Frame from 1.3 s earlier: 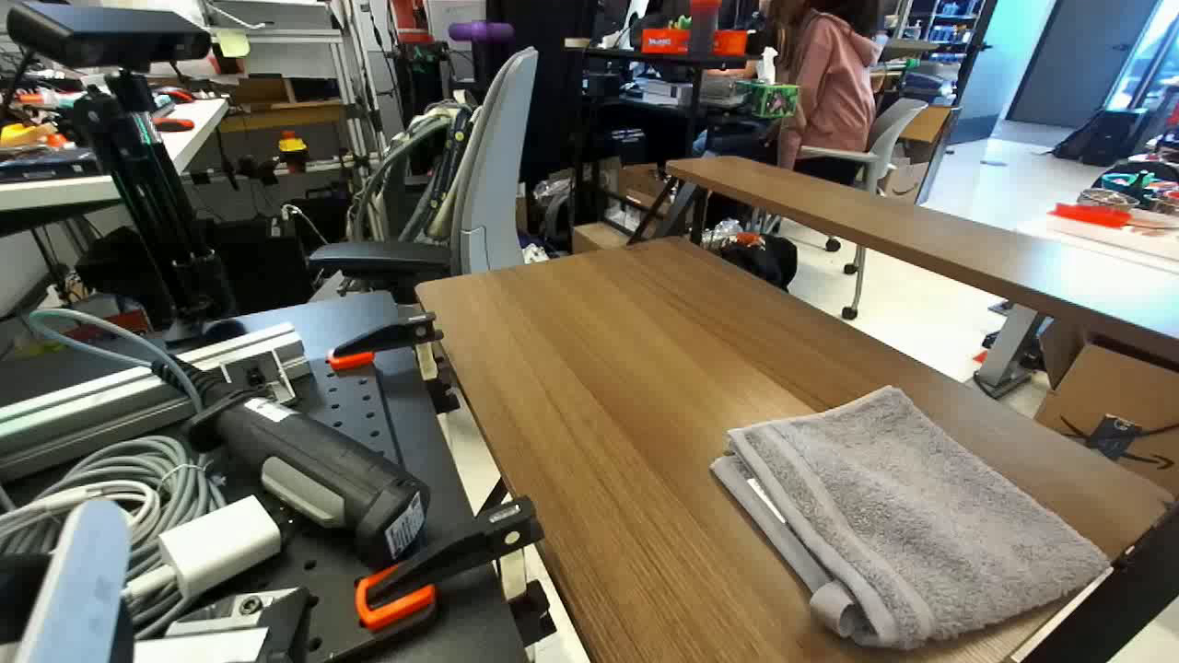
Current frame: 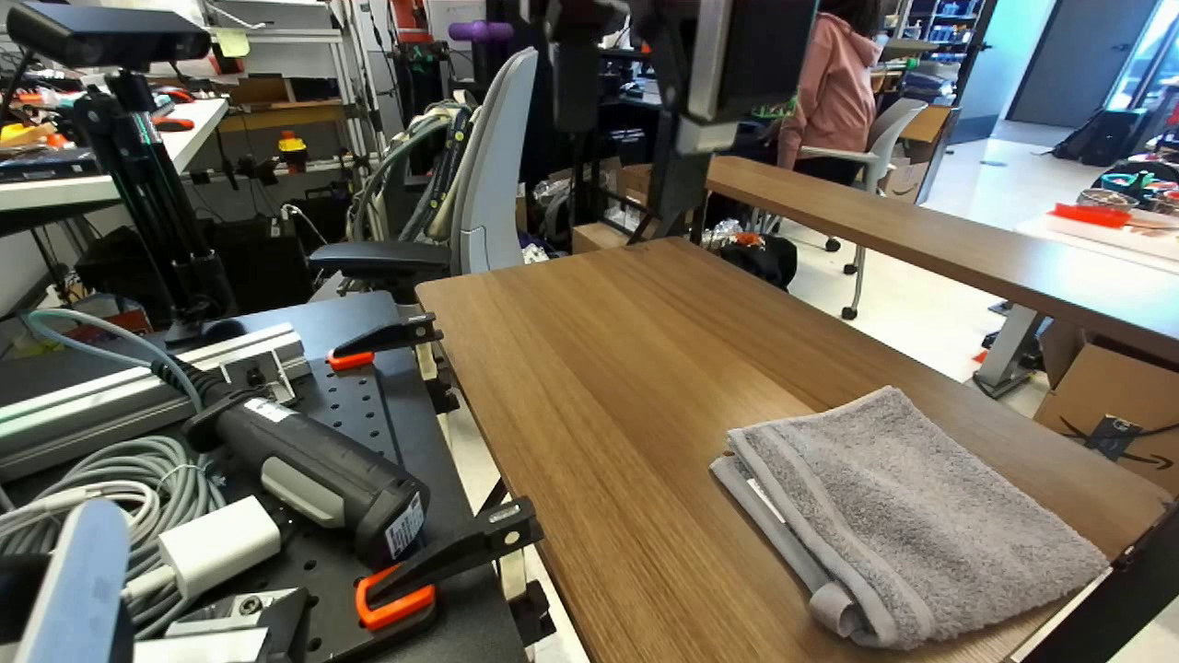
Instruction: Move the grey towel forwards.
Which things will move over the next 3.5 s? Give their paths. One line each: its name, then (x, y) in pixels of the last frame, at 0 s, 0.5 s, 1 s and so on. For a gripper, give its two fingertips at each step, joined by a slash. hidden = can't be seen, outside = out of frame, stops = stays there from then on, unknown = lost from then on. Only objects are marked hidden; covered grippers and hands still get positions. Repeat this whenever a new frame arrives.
grey towel: (899, 514) (899, 514) (899, 514) (894, 512) (825, 487) (756, 462) (673, 439) (577, 420)
gripper: (671, 208)/(578, 134) (806, 307)/(722, 236) (924, 437)/(836, 345) (945, 535)/(871, 433) (898, 552)/(838, 455) (786, 523)/(740, 443) (662, 494)/(625, 427) (584, 471)/(551, 410)

